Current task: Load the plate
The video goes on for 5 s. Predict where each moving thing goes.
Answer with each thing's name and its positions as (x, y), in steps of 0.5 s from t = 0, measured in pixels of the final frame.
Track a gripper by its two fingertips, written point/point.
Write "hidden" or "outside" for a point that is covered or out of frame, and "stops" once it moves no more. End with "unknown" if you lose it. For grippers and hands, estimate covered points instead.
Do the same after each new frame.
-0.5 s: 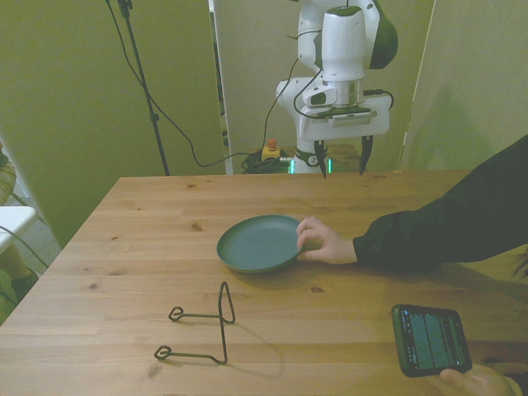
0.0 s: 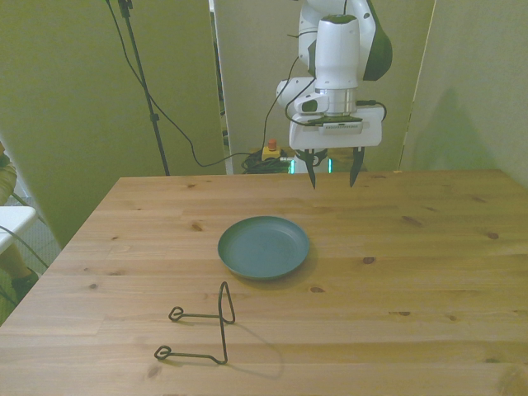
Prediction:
teal plate: (264, 247) (264, 247) (264, 247) (264, 247) (264, 247) (264, 247) (264, 247) (261, 247) (256, 246) (255, 244) (254, 232)
robot gripper: (314, 189)/(351, 186) (305, 204)/(342, 204) (295, 219)/(332, 222) (285, 234)/(323, 240) (281, 238)/(318, 246) (275, 241)/(311, 250) (276, 242)/(307, 250) (281, 244)/(301, 250) (288, 244)/(297, 247) (293, 240)/(298, 241) (295, 220)/(299, 222)

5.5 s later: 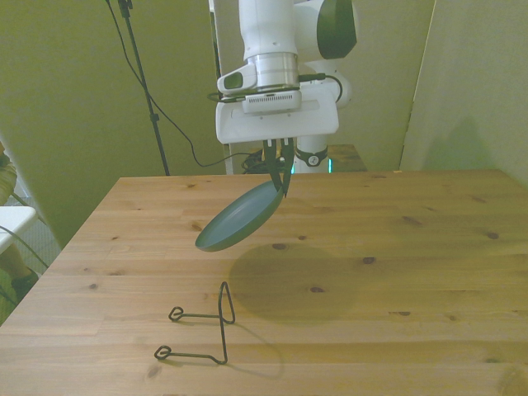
teal plate: (240, 216) (222, 222) (177, 229) (168, 249) (160, 269) (170, 280) (180, 291) (191, 302) (200, 308) (195, 308) (194, 308)
robot gripper: (280, 194)/(285, 197) (261, 196)/(266, 199) (216, 196)/(221, 198) (207, 210)/(213, 212) (198, 224)/(205, 226) (203, 232)/(209, 232) (207, 239)/(214, 238) (213, 247)/(220, 245) (221, 254)/(227, 251) (215, 257)/(222, 254) (214, 258)/(220, 256)

